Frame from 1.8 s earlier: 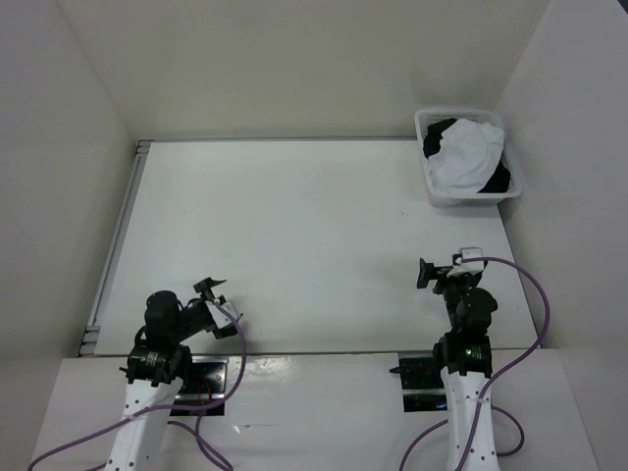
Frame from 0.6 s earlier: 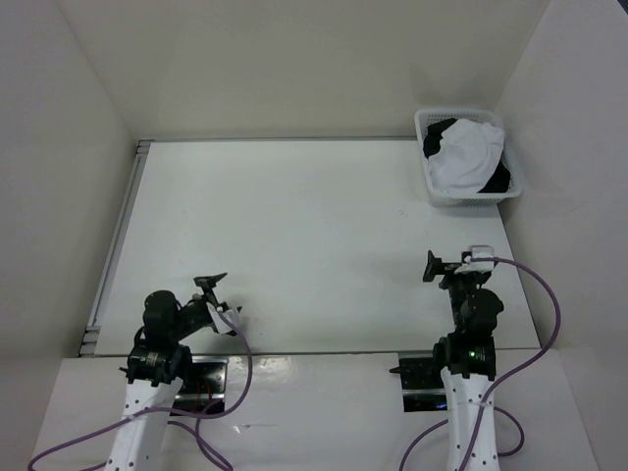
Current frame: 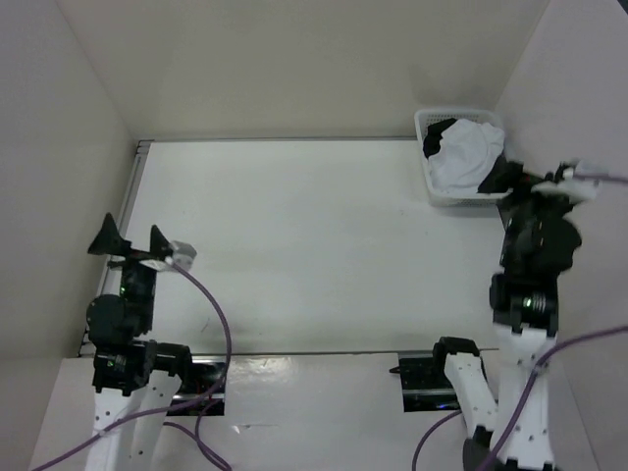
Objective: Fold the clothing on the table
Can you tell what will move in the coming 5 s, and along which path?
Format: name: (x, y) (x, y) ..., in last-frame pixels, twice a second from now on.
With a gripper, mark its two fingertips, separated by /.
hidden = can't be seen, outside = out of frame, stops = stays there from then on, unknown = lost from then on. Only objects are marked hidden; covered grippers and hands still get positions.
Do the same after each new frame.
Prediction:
white cloth garment: (465, 157) (465, 157) (465, 157) (465, 157) (465, 157) (465, 157) (457, 153) (385, 199) (357, 219) (354, 223) (344, 231)
robot's left gripper: (112, 210)/(153, 222) (88, 171)/(135, 172) (129, 191)/(169, 190) (131, 201)/(168, 199) (152, 216)/(185, 215) (153, 215)/(186, 215) (152, 217)/(186, 217) (157, 217)/(189, 217) (169, 217)/(200, 223) (172, 229)/(202, 234) (168, 233)/(200, 239)
robot's right gripper: (501, 155)/(546, 171) (485, 150)/(529, 159) (490, 174)/(529, 179) (465, 182)/(500, 185) (458, 173)/(491, 172) (448, 187)/(476, 186) (461, 167)/(461, 167) (390, 137)/(414, 125) (378, 223)/(403, 208) (342, 245)/(362, 224) (341, 238)/(341, 238)

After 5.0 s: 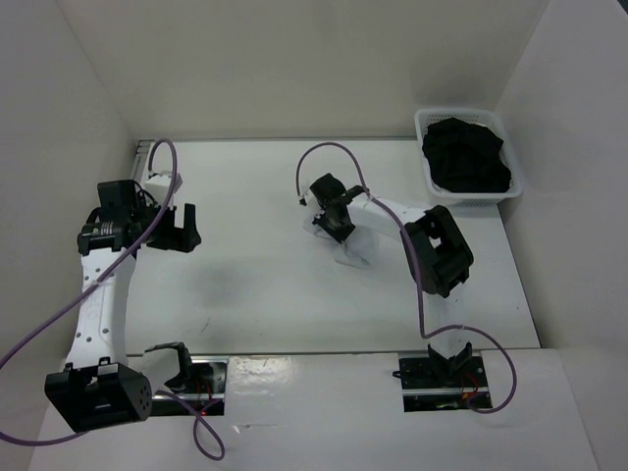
white cloth garment: (343, 232) (308, 247) (306, 246) (305, 245) (304, 244) (304, 243) (304, 231) (331, 233) (342, 235) (350, 237) (352, 238)
robot's left gripper: (168, 233)/(200, 239) (168, 233)/(199, 239) (144, 235)/(180, 236) (134, 237)/(171, 235) (134, 237)/(171, 235) (134, 237)/(171, 235) (143, 237)/(178, 236) (161, 228)/(192, 231) (167, 227)/(197, 230) (239, 185)/(260, 195) (302, 186)/(317, 197)
robot's right gripper: (341, 238)/(341, 238) (306, 259)/(318, 235) (267, 289)/(271, 260) (264, 285)/(268, 259) (259, 280)/(264, 256) (264, 263)/(264, 263) (285, 194)/(285, 194) (384, 212)/(384, 212) (417, 221)/(417, 221) (408, 226)/(408, 226) (408, 234)/(408, 234)

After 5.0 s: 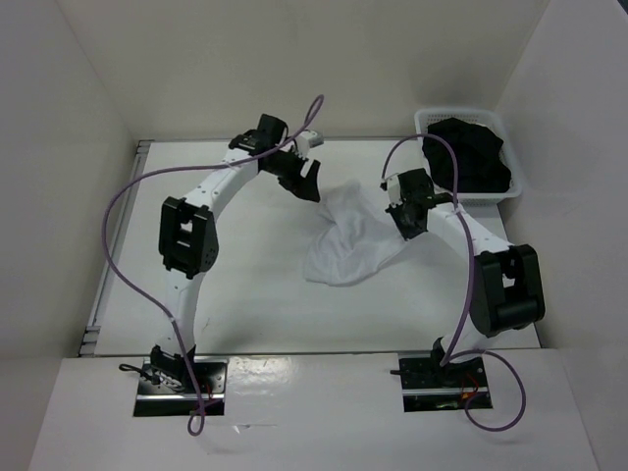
white cloth garment: (351, 238) (351, 241) (350, 250) (327, 261) (340, 265) (341, 265) (341, 265) (343, 266) (343, 266) (347, 270) (323, 198)
robot's left gripper: (306, 189)/(320, 200) (332, 204)/(346, 216) (335, 223)/(353, 232) (289, 244)/(307, 249) (282, 219)/(303, 231) (291, 211)/(300, 217) (296, 210)/(305, 217) (305, 218)/(315, 225) (307, 214)/(315, 219) (312, 227)/(312, 227) (251, 148)/(251, 148)
robot's right gripper: (408, 234)/(408, 234) (404, 237)/(404, 237) (404, 237)/(404, 237) (395, 237)/(395, 237) (396, 236)/(396, 236) (397, 238)/(397, 238) (399, 238)/(399, 238) (400, 239)/(400, 239) (400, 238)/(400, 238) (400, 238)/(400, 238) (396, 178)/(396, 178)

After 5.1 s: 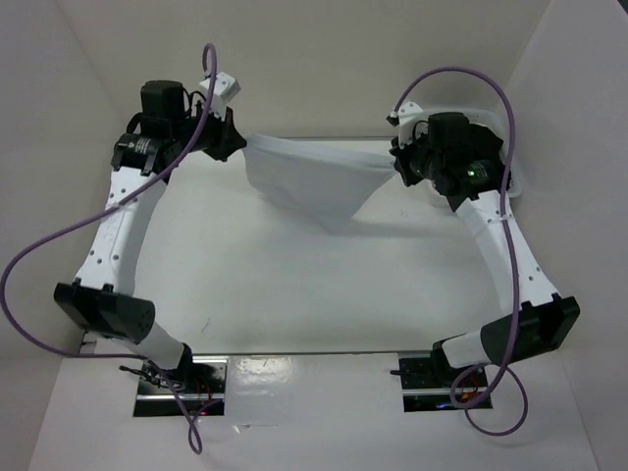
white cloth garment: (316, 179) (294, 226) (294, 261) (299, 263) (306, 254) (309, 251) (309, 251) (309, 251) (309, 251) (326, 230) (324, 234)
robot's left gripper: (245, 142)/(245, 142) (210, 192)/(210, 192) (218, 212)/(218, 212) (235, 218)/(235, 218) (232, 185)/(238, 187) (205, 197)/(225, 199) (160, 218)/(190, 216) (157, 224)/(188, 221) (160, 227)/(190, 224) stops
robot's right gripper: (397, 165)/(397, 165) (384, 188)/(384, 188) (375, 212)/(375, 212) (359, 214)/(359, 214) (357, 197)/(357, 197) (356, 191)/(380, 176) (289, 240)/(309, 220) (299, 243)/(321, 226) (302, 251)/(326, 237) (314, 229)/(338, 218) (312, 232)/(335, 219)

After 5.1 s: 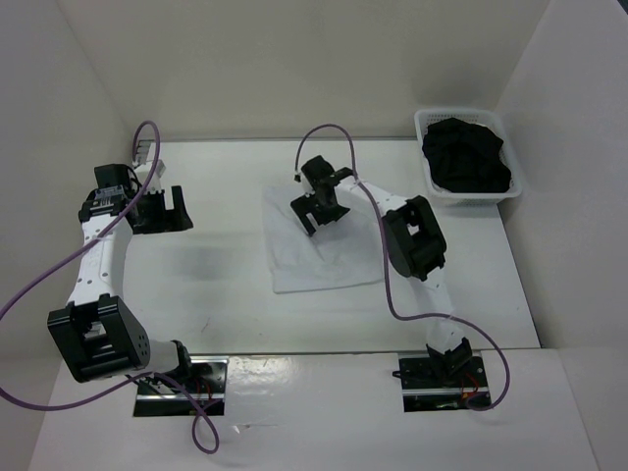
white cloth garment: (324, 235) (325, 261) (324, 269) stops
robot's left gripper: (161, 227)/(191, 224) (164, 228)/(193, 225) (168, 227)/(197, 225) (221, 217)/(239, 219) (249, 217)/(262, 220) (265, 218)/(274, 220) (268, 219)/(268, 219) stops
robot's right gripper: (311, 236)/(334, 222) (313, 260)/(337, 245) (306, 261)/(331, 248) (342, 220)/(364, 213) (370, 216)/(391, 210) (372, 217)/(394, 212) (369, 218)/(390, 213) (363, 212)/(379, 209) (360, 213)/(375, 211) (357, 209)/(369, 207) (357, 210)/(358, 209)

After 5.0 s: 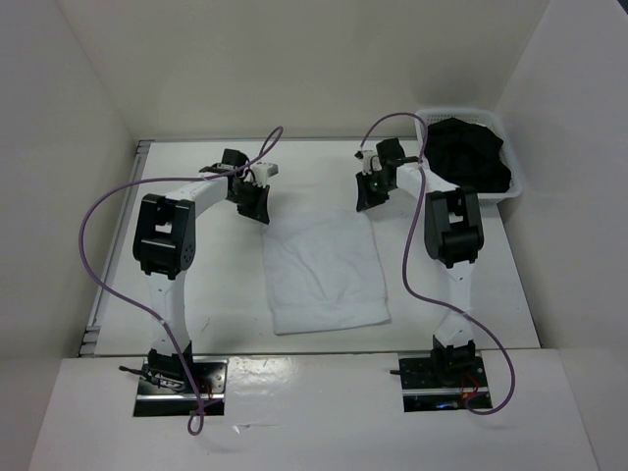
white cloth garment: (325, 273) (320, 261) (317, 232) (311, 235) (309, 240) (308, 246) (312, 255) (320, 261) (322, 268) stops
robot's left gripper: (269, 222)/(269, 222) (268, 193)/(268, 193) (269, 185)/(269, 185) (250, 187)/(250, 187) (248, 203)/(248, 203) (244, 222)/(244, 222) (245, 235)/(246, 235) (242, 245)/(243, 246) (235, 243)/(237, 244) (205, 230)/(209, 232) (199, 232)/(212, 237)
robot's right gripper: (357, 210)/(358, 209) (359, 200)/(359, 200) (364, 172)/(364, 172) (357, 180)/(357, 180) (363, 195)/(363, 195) (364, 200)/(364, 200) (364, 219)/(364, 219) (368, 236)/(368, 236) (363, 298)/(369, 270) (345, 285)/(354, 258) (326, 268)/(340, 243)

